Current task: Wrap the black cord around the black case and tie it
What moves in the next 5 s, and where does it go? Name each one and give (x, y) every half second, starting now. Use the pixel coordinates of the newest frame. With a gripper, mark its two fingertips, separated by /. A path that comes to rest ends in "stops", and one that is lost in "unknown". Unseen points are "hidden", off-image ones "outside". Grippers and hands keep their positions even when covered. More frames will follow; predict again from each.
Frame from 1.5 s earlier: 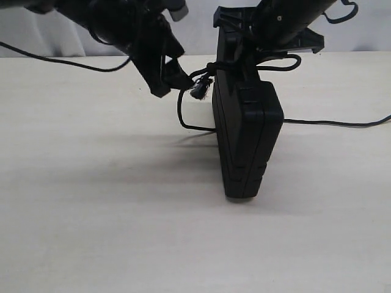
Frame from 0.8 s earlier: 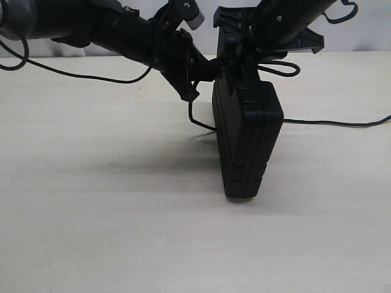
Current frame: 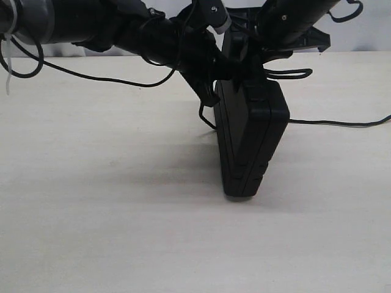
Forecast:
black case: (248, 115) (248, 115) (248, 115) (249, 115) (251, 114) (253, 114) (255, 114) (258, 114) (257, 113) (250, 111) (252, 110)
black cord: (283, 103) (285, 104) (286, 105) (287, 106) (288, 107) (289, 108) (291, 109) (293, 110) (294, 111) (296, 111) (298, 112)
robot's left gripper: (232, 72)/(234, 76) (208, 89)/(210, 100) (218, 84)/(219, 85) (222, 89)/(222, 91) (220, 97)/(221, 98) (223, 96)/(223, 97) (230, 84)/(230, 85) (233, 93)/(233, 94) (233, 93)/(234, 94) (230, 89)/(230, 90) (233, 85)/(233, 86)
robot's right gripper: (238, 63)/(252, 65) (236, 63)/(250, 66) (237, 63)/(251, 66) (241, 64)/(255, 66) (233, 66)/(256, 67) (234, 58)/(257, 59) (242, 53)/(253, 54) (304, 13)/(307, 12) (269, 63)/(271, 63) (257, 70)/(259, 70) (260, 78)/(277, 72)

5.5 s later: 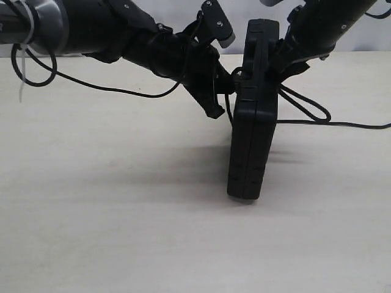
black case: (254, 110) (263, 113) (266, 113) (257, 111) (252, 110) (252, 110) (252, 110) (253, 110) (258, 111) stops
robot's left gripper: (237, 88)/(237, 89) (235, 87)/(236, 88) (238, 90)/(238, 91) (234, 84)/(239, 96) (222, 83)/(228, 113) (217, 52)/(228, 83) (238, 75)/(242, 81) (258, 87)/(258, 87) (260, 89)/(260, 89) stops
robot's right gripper: (266, 85)/(284, 70) (264, 71)/(281, 56) (278, 82)/(297, 68) (266, 90)/(285, 78) (264, 89)/(283, 77) (264, 89)/(283, 77) (264, 89)/(283, 77) (265, 89)/(284, 77) (289, 68)/(310, 52) (310, 143)/(326, 123) (290, 122)/(307, 102)

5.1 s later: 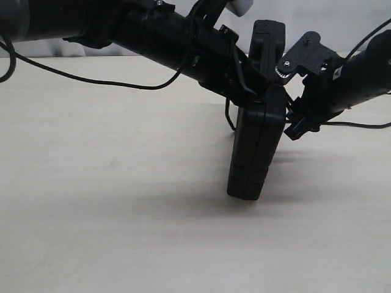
black case: (260, 111) (260, 111) (260, 111) (259, 111) (236, 118) (197, 131) (180, 136) stops
black cord: (298, 115) (299, 114) (302, 111) (297, 115) (281, 119) (256, 124) (246, 127) stops
robot's left gripper: (262, 91)/(262, 91) (263, 91)/(263, 91) (263, 91)/(263, 91) (258, 89)/(271, 104) (234, 71)/(246, 91) (207, 64)/(219, 84) (177, 83)/(183, 107) (180, 141)/(172, 162) (192, 141)/(192, 141) (204, 109)/(204, 110) (172, 87)/(185, 105)
robot's right gripper: (290, 121)/(305, 104) (302, 116)/(304, 113) (325, 111)/(327, 109) (313, 109)/(338, 88) (312, 61)/(315, 60) (293, 64)/(296, 63) (300, 72)/(303, 71) (323, 114)/(341, 115) (313, 103)/(331, 105) (311, 102)/(328, 104) (351, 114)/(368, 119)

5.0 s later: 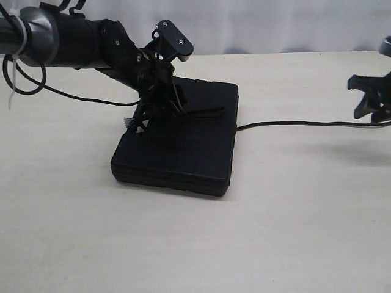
black cord: (246, 125) (246, 125) (242, 122) (232, 117) (222, 116) (217, 118) (219, 118) (218, 118) (216, 120) stops
robot's left gripper: (172, 87)/(185, 105) (172, 96)/(182, 116) (173, 96)/(183, 115) (173, 96)/(182, 116) (172, 100)/(182, 120) (172, 104)/(181, 124) (172, 105)/(180, 125) (172, 122)/(173, 144) (210, 142)/(204, 166) (213, 142)/(209, 162) (214, 142)/(214, 142)
robot's right gripper: (351, 114)/(368, 119) (381, 116)/outside (341, 101)/(355, 117) (278, 101)/(295, 103) (264, 114)/(266, 113) (278, 143)/(280, 142) (277, 124)/(298, 122) (271, 115)/(273, 115) (275, 122)/(277, 121) stops

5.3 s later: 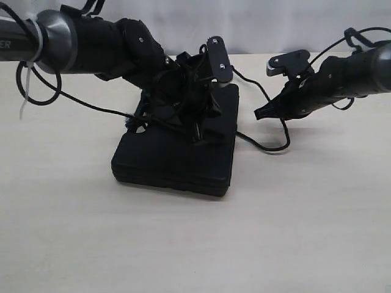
black cord: (216, 123) (216, 123) (216, 123) (216, 113) (209, 99) (202, 94) (198, 96) (195, 96) (194, 95) (194, 92) (198, 96)
robot's left gripper: (218, 113)/(218, 113) (179, 106)/(182, 127) (177, 121)/(173, 142) (182, 111)/(182, 112) (164, 84)/(164, 84) (149, 73)/(149, 73) (149, 73)/(150, 73) (136, 68)/(137, 68) (137, 68)/(138, 68) (143, 69)/(144, 70) (172, 93)/(172, 94)
robot's right gripper: (277, 113)/(279, 112) (278, 111)/(280, 110) (278, 111)/(280, 111) (278, 110)/(280, 109) (261, 100)/(263, 98) (251, 100)/(253, 98) (243, 103)/(245, 101) (243, 102)/(245, 100) (237, 102)/(238, 100) (232, 98)/(234, 97) (227, 89)/(228, 87)

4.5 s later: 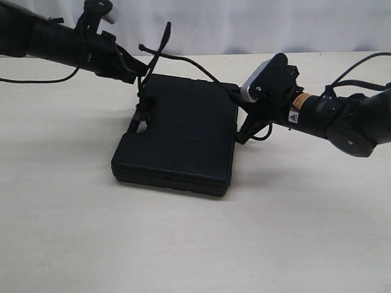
black cord: (194, 92) (199, 97) (199, 102) (199, 101) (200, 103) (203, 105) (204, 103) (205, 100) (207, 98) (209, 97) (210, 95)
robot's left gripper: (146, 70)/(146, 70) (175, 96)/(175, 97) (184, 58)/(198, 71) (195, 61)/(207, 64) (214, 69)/(214, 70) (213, 71)/(214, 72) (216, 73)/(216, 73) (215, 76)/(221, 88) (194, 90)/(201, 117) (195, 112)/(196, 116) (192, 116)/(192, 117)
robot's right gripper: (232, 97)/(233, 95) (226, 88)/(228, 86) (223, 91)/(225, 89) (215, 94)/(217, 92) (216, 110)/(231, 87) (227, 91)/(245, 69) (207, 104)/(222, 86) (221, 90)/(223, 88) (225, 85)/(227, 84) (212, 82)/(215, 81) (213, 74)/(225, 67)

